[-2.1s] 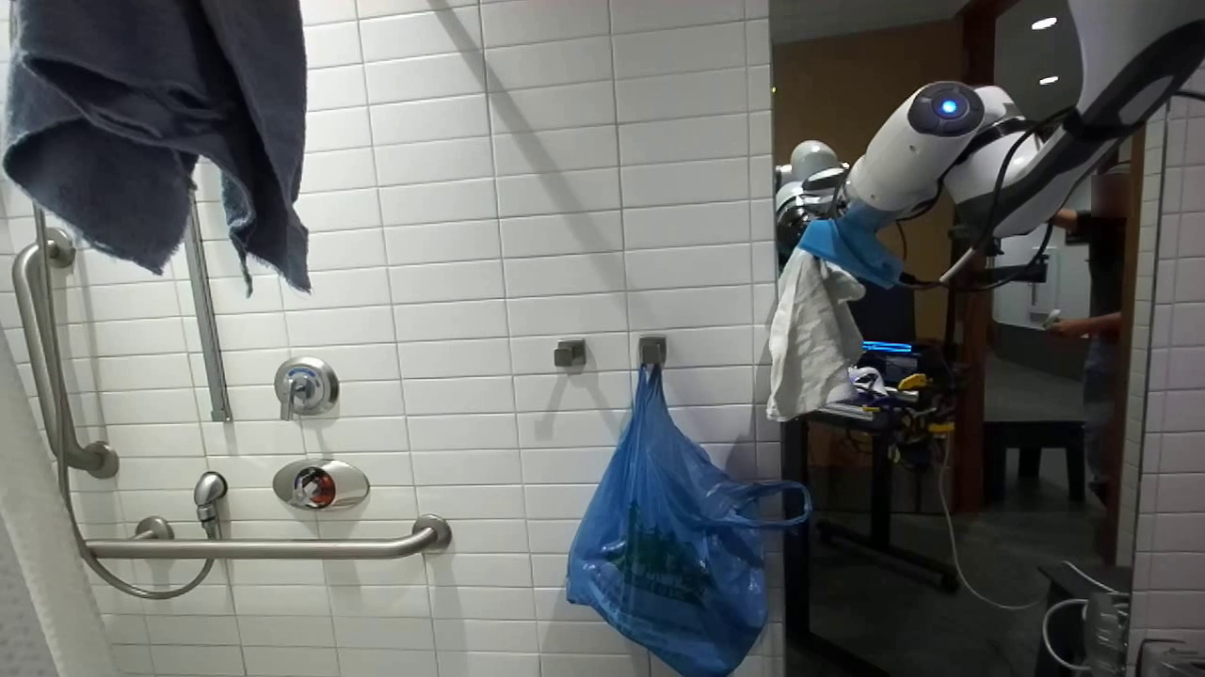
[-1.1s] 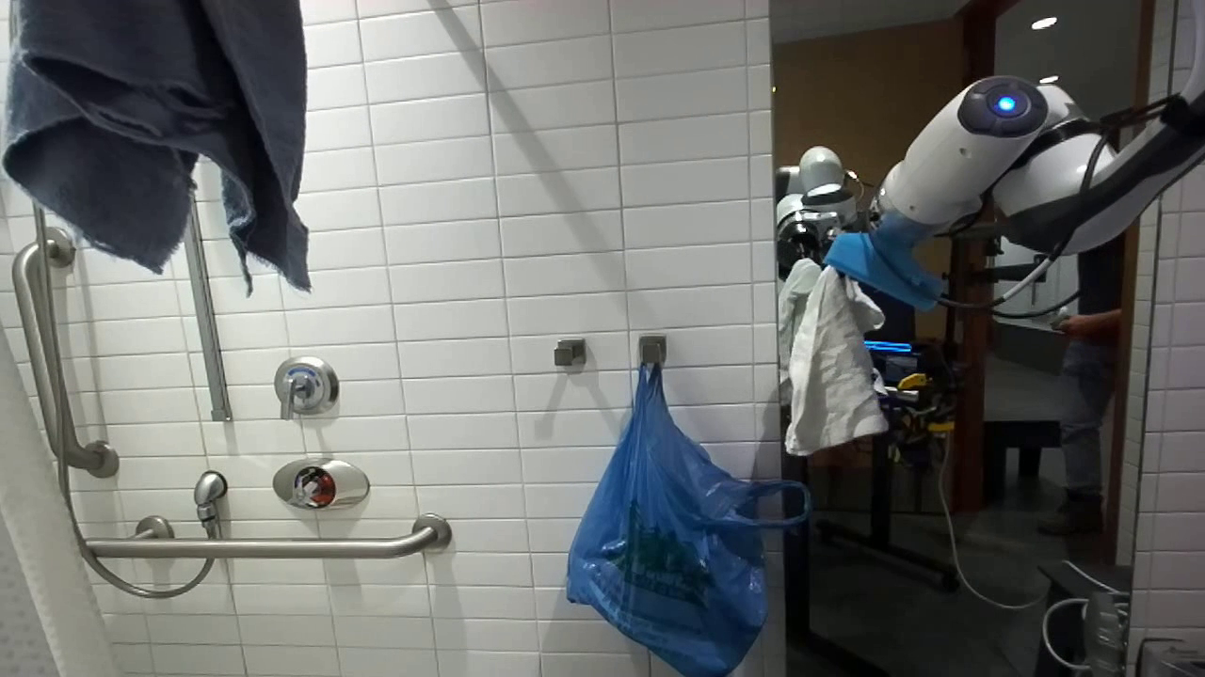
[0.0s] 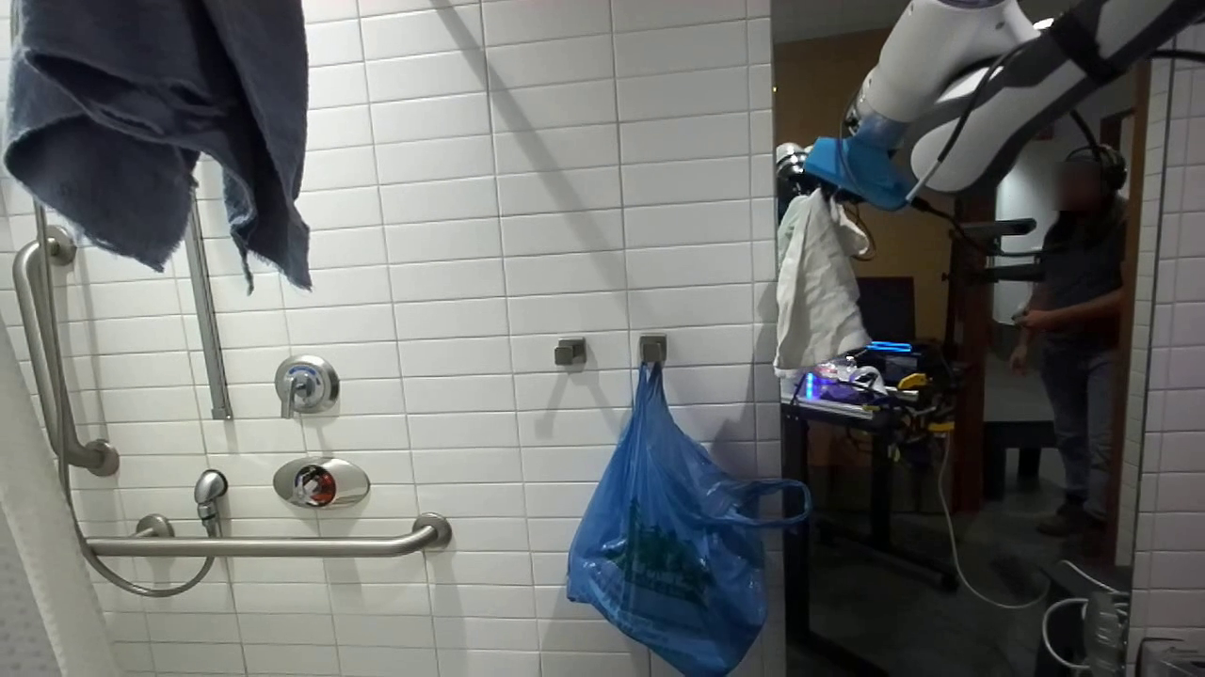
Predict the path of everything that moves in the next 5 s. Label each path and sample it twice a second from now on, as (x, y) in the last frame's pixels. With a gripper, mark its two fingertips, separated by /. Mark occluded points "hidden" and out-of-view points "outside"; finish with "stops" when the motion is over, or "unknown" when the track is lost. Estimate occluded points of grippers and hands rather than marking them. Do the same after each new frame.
white cloth: (821, 288) (830, 260) (831, 256) (832, 254) (831, 254) (831, 254) (827, 256) (822, 259) (809, 262) (783, 271) (774, 288)
gripper: (829, 211)/(825, 209) (830, 178)/(827, 177) (829, 175)/(826, 174) (829, 176)/(826, 175) (829, 176)/(826, 175) (829, 175)/(826, 175) (829, 175)/(826, 175) (828, 179)/(825, 178) (806, 184)/(802, 184) (783, 187)/(780, 186) (775, 205)/(772, 205)

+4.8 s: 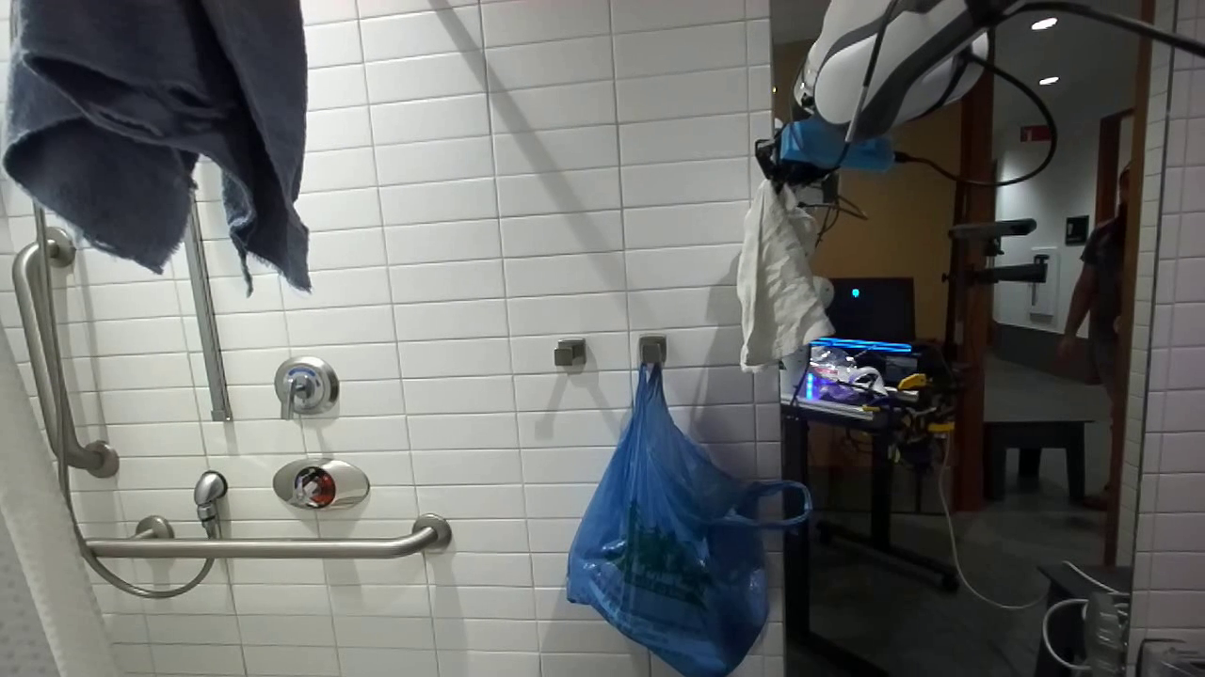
white cloth: (780, 282) (765, 298) (757, 304) (749, 309) (741, 314) stops
gripper: (779, 198)/(775, 198) (767, 214)/(764, 214) (756, 227)/(753, 227) (755, 232)/(752, 232) (742, 231)/(739, 231) stops

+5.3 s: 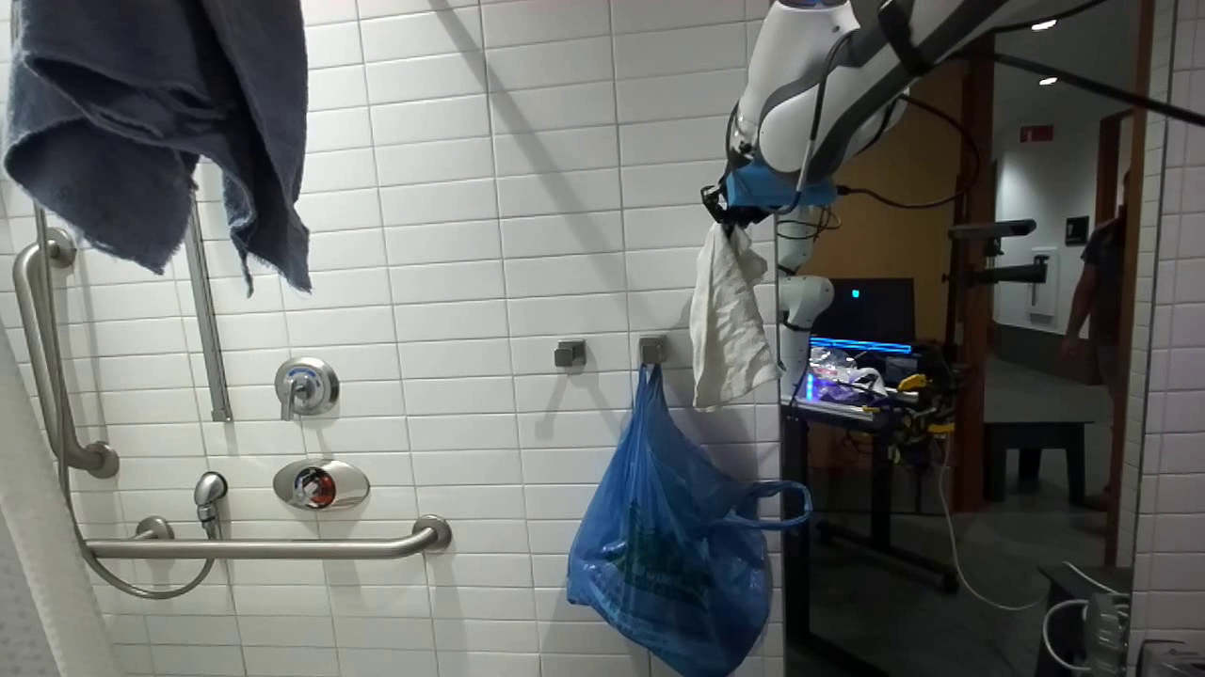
white cloth: (730, 320) (718, 330) (713, 334) (715, 334) (711, 342) (707, 357) (709, 370) (712, 377) (714, 384) stops
gripper: (731, 239)/(728, 239) (716, 248)/(713, 249) (715, 252)/(712, 253) (715, 253)/(712, 254) (712, 258)/(709, 258) (707, 275)/(704, 276) (712, 290)/(709, 290) (719, 302)/(716, 302) (719, 304)/(716, 305) stops

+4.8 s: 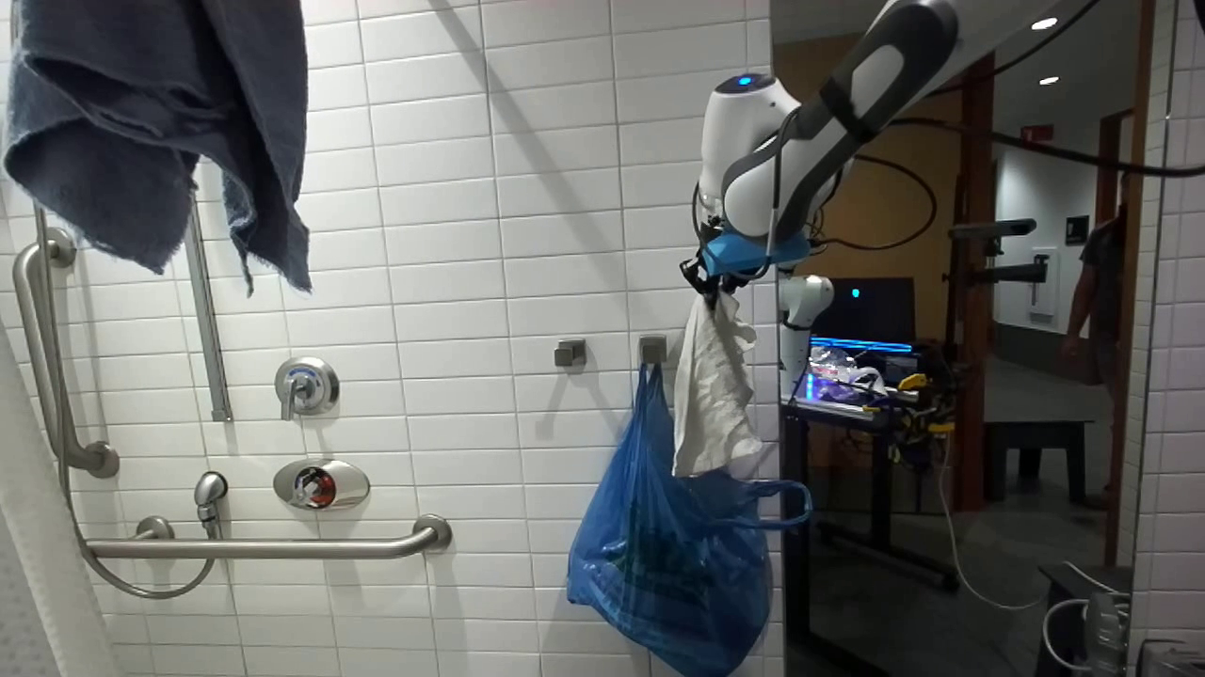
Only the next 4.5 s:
white cloth: (716, 389) (704, 391) (704, 391) (692, 393) (691, 393) (691, 394) (691, 397) (695, 400) (712, 475) (725, 528)

